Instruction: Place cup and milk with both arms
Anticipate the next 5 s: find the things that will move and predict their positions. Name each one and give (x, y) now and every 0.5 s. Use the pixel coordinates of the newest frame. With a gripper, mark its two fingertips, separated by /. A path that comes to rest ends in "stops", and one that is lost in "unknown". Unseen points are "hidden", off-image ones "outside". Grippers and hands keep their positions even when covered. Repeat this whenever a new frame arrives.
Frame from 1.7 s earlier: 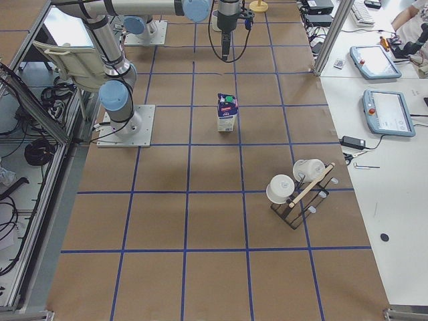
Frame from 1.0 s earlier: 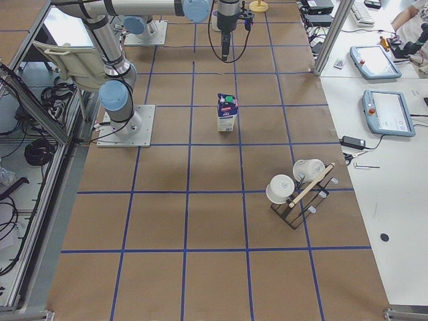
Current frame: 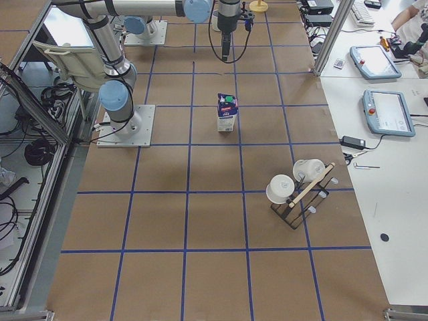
robot's left gripper: outside outside outside outside outside outside outside/(228, 3) (225, 9)/(224, 17) (221, 15)/(222, 22) (221, 20)/(221, 21) (223, 21)/(223, 21)
robot's right gripper: (225, 48)/(224, 61) (227, 51)/(226, 64) (229, 53)/(228, 66) (228, 54)/(228, 67) (225, 56)/(224, 69) (225, 59)/(224, 72) (226, 66)/(224, 77) (230, 85)/(227, 97) (228, 88)/(227, 102) (228, 90)/(228, 104) (228, 93)/(228, 107)

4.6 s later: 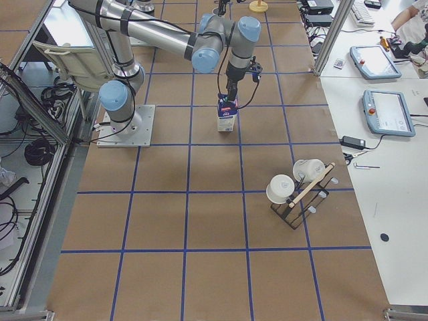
blue and white milk carton: (227, 112) (227, 112) (227, 112) (227, 112) (228, 113) (230, 114) (235, 107) (240, 98) (239, 86) (237, 77) (235, 73)
white cup: hidden (223, 20) hidden hidden hidden hidden hidden (228, 68) stops
robot's left gripper: (221, 20)/(221, 21) (224, 22)/(225, 23) (226, 35)/(226, 36) (228, 52)/(229, 53) (232, 67)/(232, 68) (232, 66)/(235, 69) (235, 39)/(241, 48) (233, 3)/(236, 11) outside outside outside
robot's right gripper: (228, 90)/(228, 104) (228, 94)/(227, 108) (227, 96)/(227, 110) (227, 98)/(227, 109) (227, 100)/(227, 108) (229, 101)/(229, 107) (236, 94)/(236, 100) (240, 84)/(240, 90) (241, 70)/(241, 76) (236, 61)/(236, 66) (235, 58)/(235, 63)

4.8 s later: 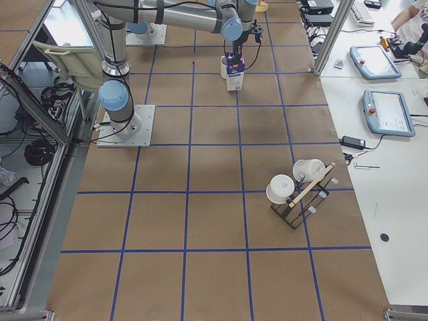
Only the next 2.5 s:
robot's right gripper: (235, 59)/(235, 64) (234, 57)/(235, 63) (238, 51)/(239, 63) (238, 53)/(236, 67) (236, 53)/(233, 67) (227, 43)/(224, 57)

